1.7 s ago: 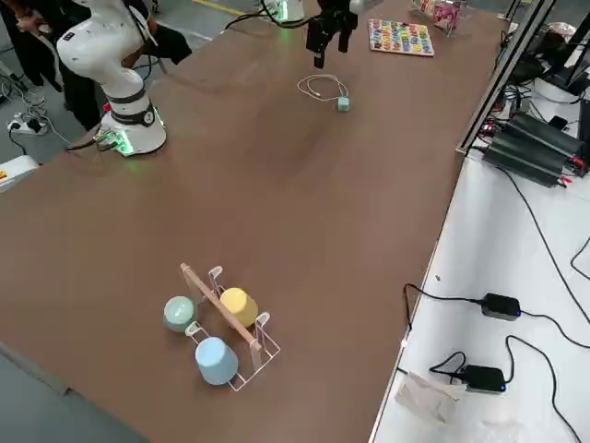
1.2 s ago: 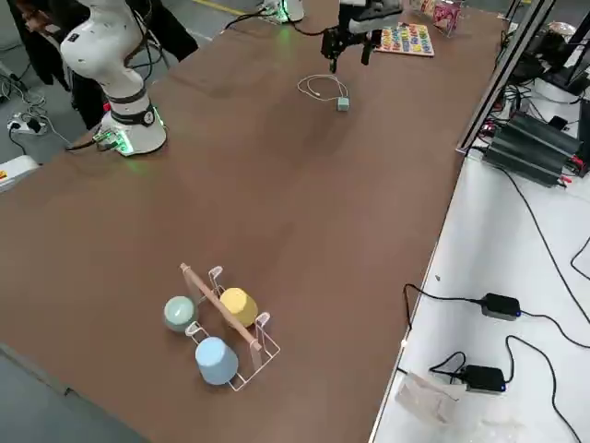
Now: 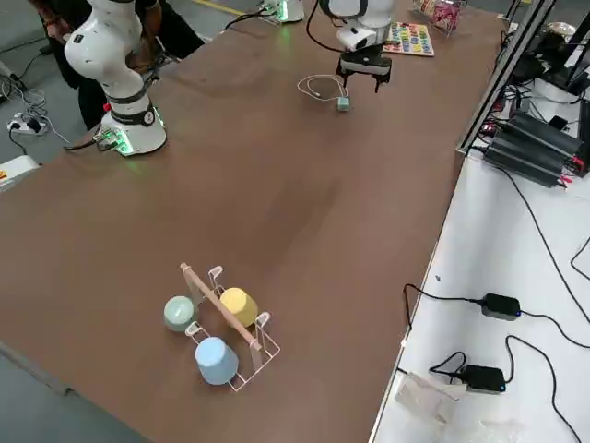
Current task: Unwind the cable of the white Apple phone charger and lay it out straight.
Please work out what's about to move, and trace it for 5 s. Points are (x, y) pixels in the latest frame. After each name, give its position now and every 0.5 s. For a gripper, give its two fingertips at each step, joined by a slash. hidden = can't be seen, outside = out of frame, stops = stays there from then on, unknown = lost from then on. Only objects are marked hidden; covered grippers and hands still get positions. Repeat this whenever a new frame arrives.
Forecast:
robot's left gripper: (348, 53)/(355, 47) (341, 74)/(347, 68) (340, 76)/(346, 70) (342, 76)/(347, 70) (340, 77)/(346, 71) (338, 79)/(345, 73) (336, 79)/(342, 74) (334, 80)/(339, 75) stops

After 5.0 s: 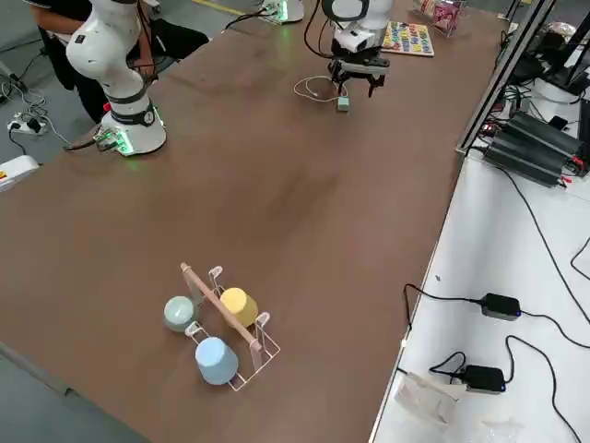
white phone charger with cable: (326, 92) (327, 91) (327, 87) (327, 83) (326, 80) (323, 75) (314, 69) (307, 65) (301, 66) (296, 67) (294, 68)
robot's left gripper: (336, 76)/(336, 76) (341, 69)/(341, 68) (346, 59)/(346, 58) (342, 45)/(343, 45) (347, 32)/(347, 32) (335, 24)/(336, 23) (308, 15)/(308, 14) (282, 4)/(283, 3) (267, 0)/outside outside outside
robot's right gripper: (341, 92)/(368, 95) (341, 92)/(368, 95) (340, 92)/(367, 95) (337, 95)/(362, 98) (337, 95)/(363, 97) (337, 95)/(363, 97) (338, 96)/(363, 98) (338, 93)/(362, 95) (337, 94)/(361, 95) (334, 95)/(355, 94) (335, 97)/(355, 94)

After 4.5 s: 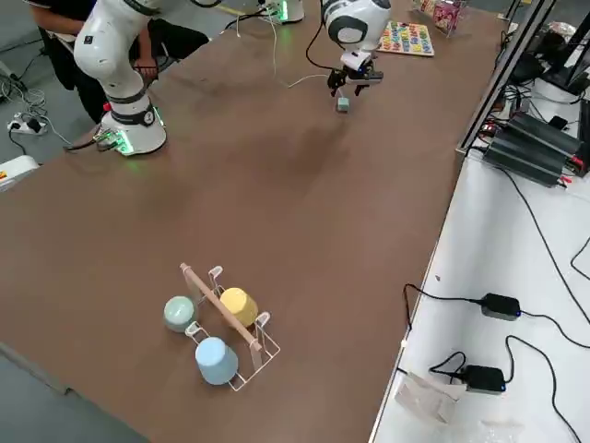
robot's right gripper: (334, 95)/(355, 94) (335, 97)/(355, 94) (331, 94)/(352, 92) (330, 94)/(351, 93) (333, 97)/(354, 96) (332, 101)/(353, 100) (332, 103)/(352, 102) (332, 106)/(350, 105) (338, 107)/(348, 106) (343, 111)/(352, 108) (360, 115)/(368, 109)

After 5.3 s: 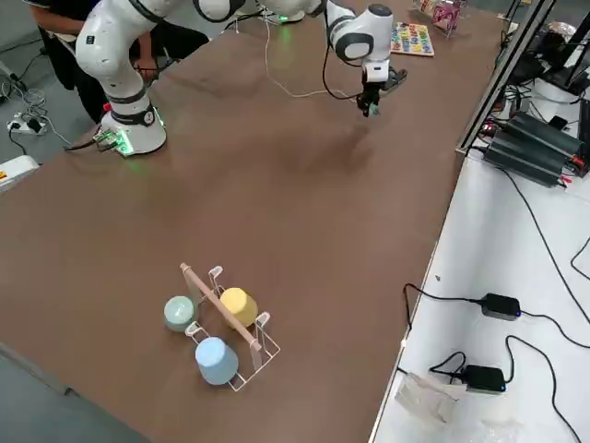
white phone charger with cable: (305, 78) (311, 82) (317, 87) (323, 92) (323, 94) (324, 95) (324, 96) (326, 98) stops
robot's left gripper: outside outside outside outside outside (268, 3)/(269, 2) (262, 2)/(263, 2) (256, 3)/outside outside outside outside
robot's right gripper: (367, 115)/(375, 109) (380, 122)/(386, 114) (388, 132)/(394, 123) (391, 138)/(396, 130) (390, 141)/(395, 132) (390, 141)/(396, 131) (393, 143)/(401, 131) (399, 154)/(404, 135) (397, 159)/(398, 140) (391, 158)/(391, 137) (369, 143)/(373, 120)

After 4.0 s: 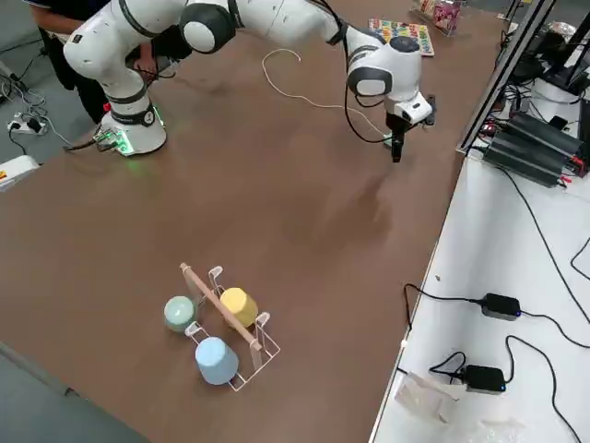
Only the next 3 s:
robot's right gripper: (397, 159)/(398, 140) (391, 158)/(391, 137) (369, 143)/(373, 120) (326, 107)/(340, 85) (313, 86)/(331, 65) (311, 90)/(328, 70) (312, 76)/(329, 56)

